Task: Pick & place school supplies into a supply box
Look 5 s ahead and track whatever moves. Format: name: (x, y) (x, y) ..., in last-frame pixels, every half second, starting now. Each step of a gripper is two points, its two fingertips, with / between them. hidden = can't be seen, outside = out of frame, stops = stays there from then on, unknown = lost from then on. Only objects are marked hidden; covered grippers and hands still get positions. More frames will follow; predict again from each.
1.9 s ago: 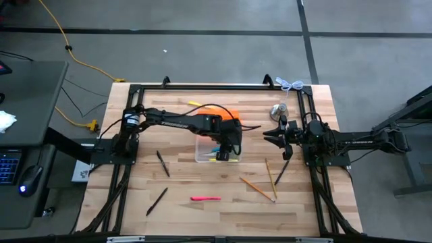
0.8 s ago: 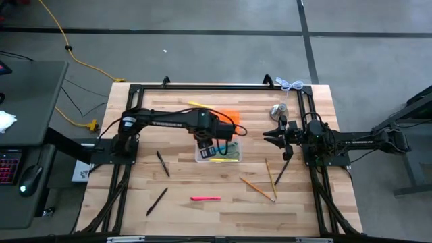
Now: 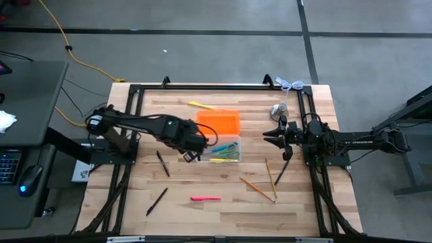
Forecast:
black pen: (163, 163) (163, 163) (163, 163) (163, 163) (163, 163) (163, 163) (163, 163) (163, 163) (168, 158) (172, 151) (175, 143)
robot's left gripper: (179, 136)/(185, 143) (161, 146)/(169, 149) (150, 155)/(159, 156) (154, 159)/(162, 158) (158, 163)/(165, 161) (158, 164)/(166, 162) (161, 161)/(165, 160) (163, 159)/(164, 159) (169, 155)/(170, 155) (173, 149)/(174, 149) (177, 132)/(178, 132)

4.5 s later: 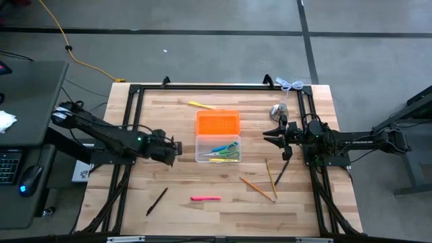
black pen: (172, 151) (175, 143) (177, 136) (178, 130) (173, 132) (175, 131) (195, 142) (203, 140) (210, 139) (217, 132) (218, 135)
robot's left gripper: (173, 149)/(174, 149) (177, 132)/(178, 132) (182, 127)/(182, 128) (177, 128)/(177, 129) (174, 131)/(173, 132) (176, 130)/(175, 131) (196, 141)/(196, 141) (208, 142)/(208, 142) (213, 137)/(214, 138) (217, 132)/(218, 132) (219, 133)/(220, 134)

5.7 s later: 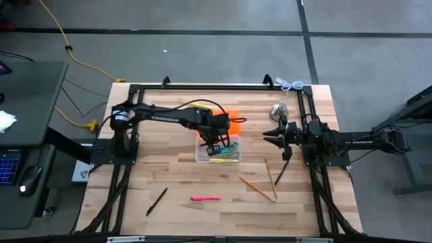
robot's left gripper: (216, 141)/(216, 142) (218, 143)/(218, 145) (218, 144)/(218, 146) (218, 145)/(218, 147) (217, 142)/(219, 148) (217, 140)/(219, 147) (212, 135)/(215, 141) (196, 149)/(199, 154) (176, 172)/(179, 177) (164, 188)/(169, 192) (160, 190)/(166, 194)

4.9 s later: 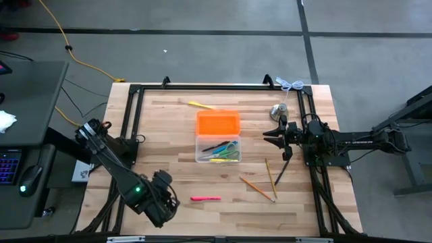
robot's left gripper: (161, 191)/(167, 195) (155, 190)/(161, 193) (156, 192)/(163, 195) (155, 194)/(161, 197) (156, 197)/(162, 199) (158, 196)/(163, 199) (160, 197)/(161, 198) (162, 196)/(163, 196) (162, 196)/(162, 196) (161, 200)/(161, 200) (165, 203)/(165, 203)

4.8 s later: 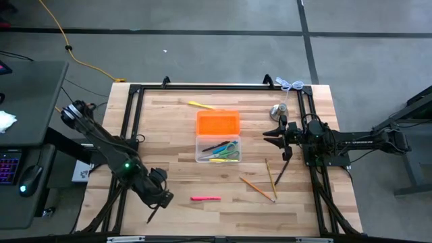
black pen: (157, 208) (170, 195) (183, 182) (191, 171) (191, 163) (186, 151) (184, 147) (192, 143) (198, 139) (201, 132) (206, 129)
robot's left gripper: (162, 202)/(162, 202) (177, 195)/(177, 195) (192, 179)/(192, 179) (192, 166)/(192, 166) (191, 162)/(191, 163) (185, 147)/(185, 147) (182, 143)/(182, 143) (190, 140)/(190, 140) (199, 134)/(200, 135) (204, 128)/(205, 128) (208, 124)/(209, 124)

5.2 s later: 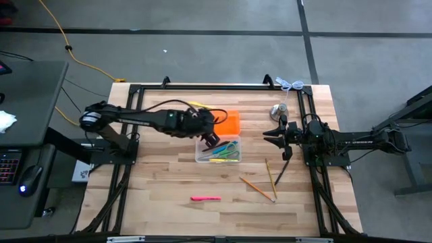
black pen: (209, 128) (212, 133) (215, 138) (215, 142) (215, 146) stops
robot's left gripper: (212, 125)/(213, 126) (220, 132)/(221, 133) (219, 133)/(220, 134) (219, 139)/(219, 140) (223, 145)/(223, 146) (221, 148)/(221, 149) (219, 150)/(219, 151) (219, 151)/(219, 152) (218, 148)/(220, 154) stops

